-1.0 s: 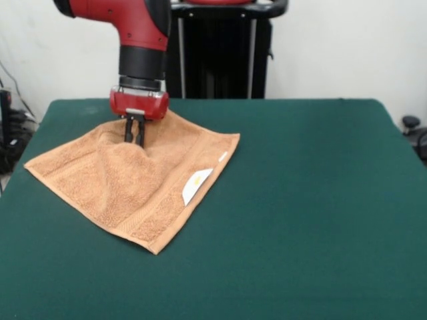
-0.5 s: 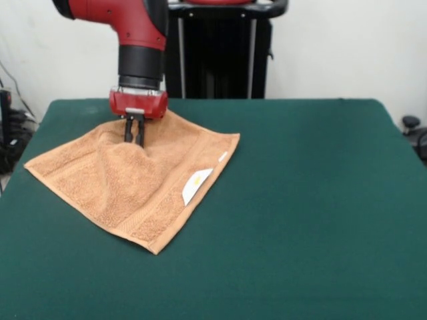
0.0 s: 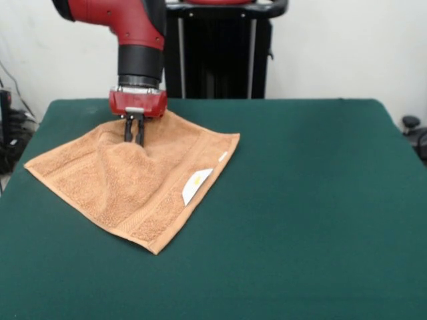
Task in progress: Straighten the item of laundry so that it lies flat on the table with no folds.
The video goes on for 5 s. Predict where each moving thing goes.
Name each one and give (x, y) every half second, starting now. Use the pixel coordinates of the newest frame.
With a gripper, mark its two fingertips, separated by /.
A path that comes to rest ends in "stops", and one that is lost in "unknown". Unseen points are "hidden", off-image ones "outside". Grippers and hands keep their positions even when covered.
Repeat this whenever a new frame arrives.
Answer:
orange towel: (137, 171) (137, 171) (137, 171) (137, 171) (137, 171) (137, 171) (138, 171) (138, 171) (138, 171) (142, 172) (145, 172)
gripper: (136, 150)/(135, 150) (136, 150)/(135, 150) (136, 149)/(135, 149) (136, 149)/(135, 149) (136, 150)/(135, 150) (136, 150)/(135, 149) (137, 150)/(135, 149) (138, 150)/(137, 150) (138, 151)/(137, 150) (142, 151)/(142, 151) (153, 151)/(152, 151)

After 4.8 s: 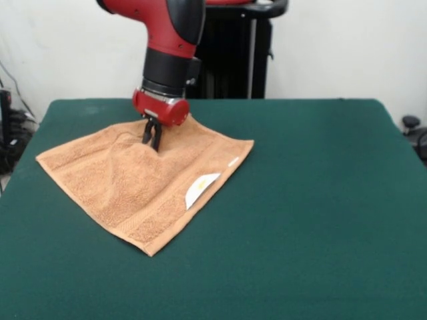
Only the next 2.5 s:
orange towel: (145, 172) (146, 173) (146, 172) (151, 167) (161, 159) (162, 158)
gripper: (151, 151)/(150, 151) (152, 151)/(151, 151) (152, 151)/(151, 150) (156, 147)/(155, 146) (172, 137)/(165, 134) (178, 136)/(162, 130)

